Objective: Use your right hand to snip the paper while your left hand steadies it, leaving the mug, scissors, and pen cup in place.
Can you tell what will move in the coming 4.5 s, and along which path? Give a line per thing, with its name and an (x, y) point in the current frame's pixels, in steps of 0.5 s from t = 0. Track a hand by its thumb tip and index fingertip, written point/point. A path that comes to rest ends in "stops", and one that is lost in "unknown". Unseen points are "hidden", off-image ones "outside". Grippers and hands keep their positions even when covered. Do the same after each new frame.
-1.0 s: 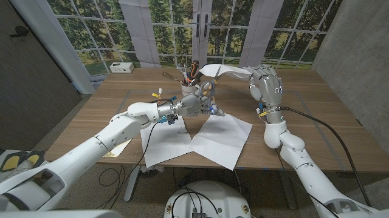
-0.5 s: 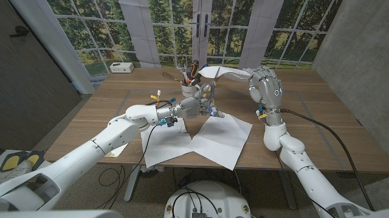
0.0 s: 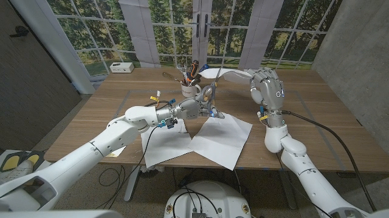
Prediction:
left robot hand: (211, 91)/(215, 103) (213, 94)/(215, 104) (214, 97)/(215, 105) (215, 99)/(215, 105) (214, 98)/(214, 105) (212, 97)/(213, 104) (209, 96)/(211, 103) stops

